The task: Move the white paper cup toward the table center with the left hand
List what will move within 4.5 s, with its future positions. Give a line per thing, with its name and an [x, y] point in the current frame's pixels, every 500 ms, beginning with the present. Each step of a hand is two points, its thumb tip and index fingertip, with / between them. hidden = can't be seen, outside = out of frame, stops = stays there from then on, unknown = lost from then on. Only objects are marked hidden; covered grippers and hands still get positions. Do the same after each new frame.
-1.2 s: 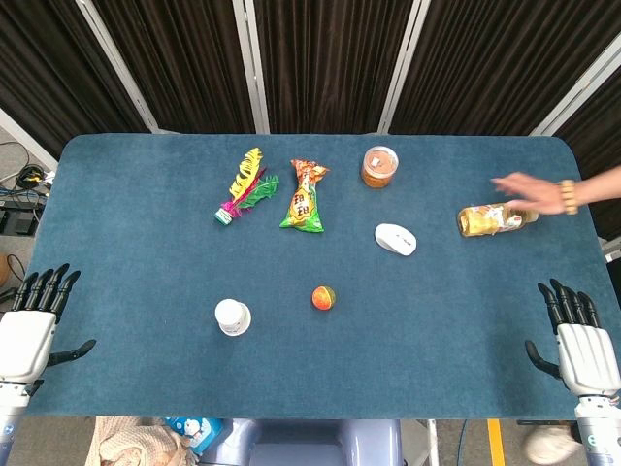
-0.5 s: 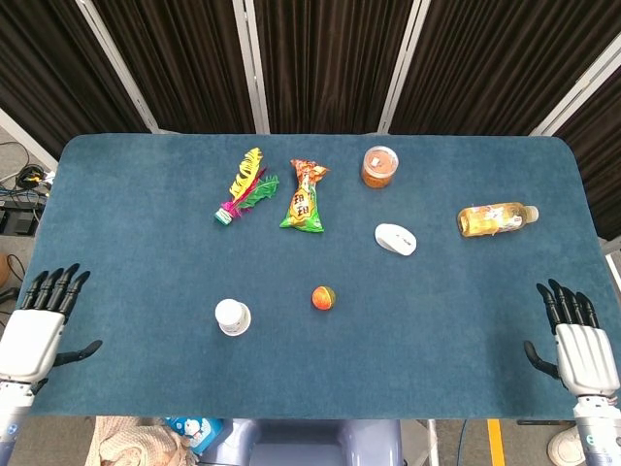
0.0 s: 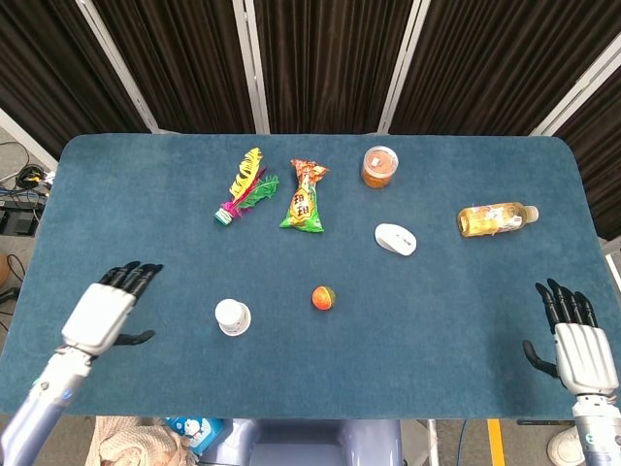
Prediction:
white paper cup: [233, 317] [233, 317] [233, 317] [231, 320] [265, 305] [306, 292] [329, 300] stops
left robot hand: [153, 333]/[162, 266] [203, 330]/[217, 277] [226, 335]/[242, 287] [232, 333]/[239, 296] [265, 318]/[272, 282] [305, 305]/[314, 269] [330, 312]/[345, 275] [306, 313]/[325, 266] [215, 306]/[228, 246] [112, 339]/[111, 270]

